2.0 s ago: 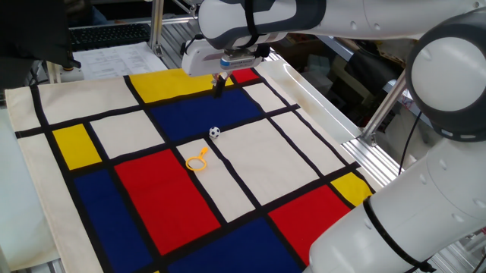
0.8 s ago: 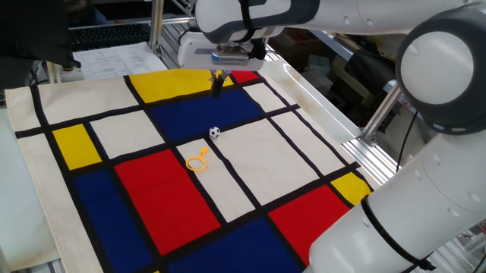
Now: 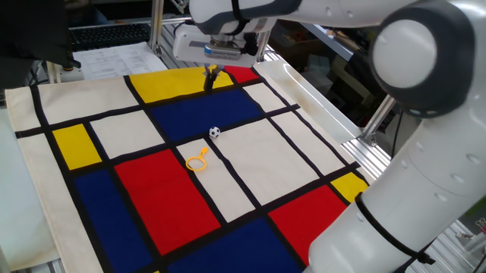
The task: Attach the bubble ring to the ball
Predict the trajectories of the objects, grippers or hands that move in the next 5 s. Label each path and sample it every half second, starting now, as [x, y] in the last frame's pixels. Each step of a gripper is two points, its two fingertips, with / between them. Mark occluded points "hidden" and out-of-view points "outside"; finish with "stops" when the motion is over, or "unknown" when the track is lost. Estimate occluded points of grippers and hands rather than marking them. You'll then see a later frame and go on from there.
robot gripper: [205, 90]/[209, 91] [204, 88]/[207, 89] [204, 88]/[207, 89] [203, 88]/[207, 89] [203, 89]/[207, 90] [202, 92]/[206, 94] [197, 105]/[200, 106] [190, 121]/[194, 122] [191, 131]/[195, 132] [195, 135]/[199, 136] [197, 138]/[201, 139]

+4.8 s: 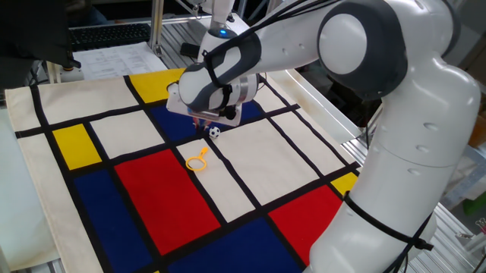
robot gripper: [197, 136]/[201, 137] [197, 141]/[201, 142] [197, 143]/[200, 144] [197, 144]/[201, 145] [198, 146]/[201, 147] [198, 146]/[202, 147] [200, 149]/[204, 150] [202, 152]/[205, 153] [202, 153]/[206, 154] [199, 152]/[210, 155] [191, 150]/[217, 157]

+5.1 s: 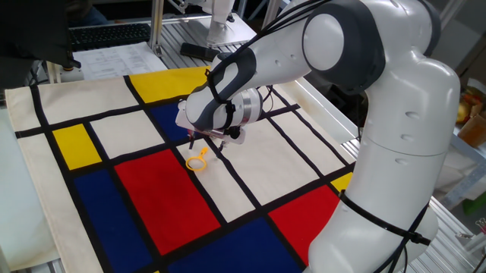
yellow bubble ring: [197, 161] [197, 161] [197, 161] [197, 161] [197, 161] [200, 161] [201, 161] [201, 161] [202, 157] [203, 152] [204, 148]
robot gripper: [190, 149]/[218, 158] [190, 149]/[218, 158] [190, 150]/[218, 159] [189, 151]/[217, 159] [189, 152]/[217, 160] [195, 153]/[211, 158] [200, 155]/[206, 156] [200, 155]/[206, 156] [201, 151]/[207, 152] [202, 147]/[208, 148] [204, 143]/[210, 144]

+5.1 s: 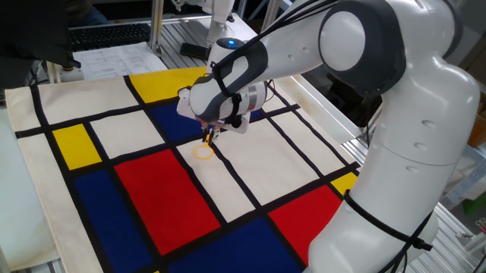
yellow bubble ring: [204, 148] [206, 143] [209, 134] [210, 131] stops
robot gripper: [204, 143]/[210, 144] [205, 137]/[211, 139] [208, 127]/[214, 129] [209, 124]/[215, 126] [210, 122]/[216, 124] [212, 121]/[218, 121] [213, 120]/[219, 121] [213, 121]/[219, 121] [211, 121]/[219, 122] stops

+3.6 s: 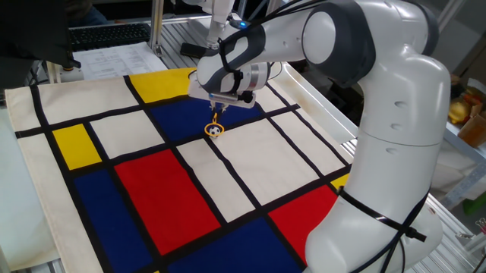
robot gripper: [213, 121]/[219, 121] [211, 121]/[220, 122] [210, 121]/[221, 122] [208, 121]/[222, 122] [207, 121]/[222, 122] [205, 121]/[223, 123] [203, 120]/[225, 123] [200, 120]/[229, 124] [199, 119]/[228, 123] [196, 117]/[225, 121] [193, 120]/[222, 124]

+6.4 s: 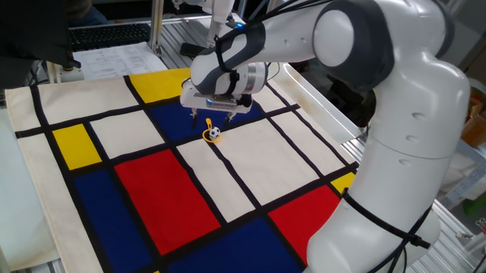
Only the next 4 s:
robot gripper: [194, 128]/[224, 131] [194, 128]/[225, 131] [197, 126]/[227, 130] [200, 129]/[230, 132] [201, 133]/[231, 136] [203, 132]/[233, 135] [205, 132]/[236, 135] [207, 131]/[237, 135] [209, 130]/[239, 133]

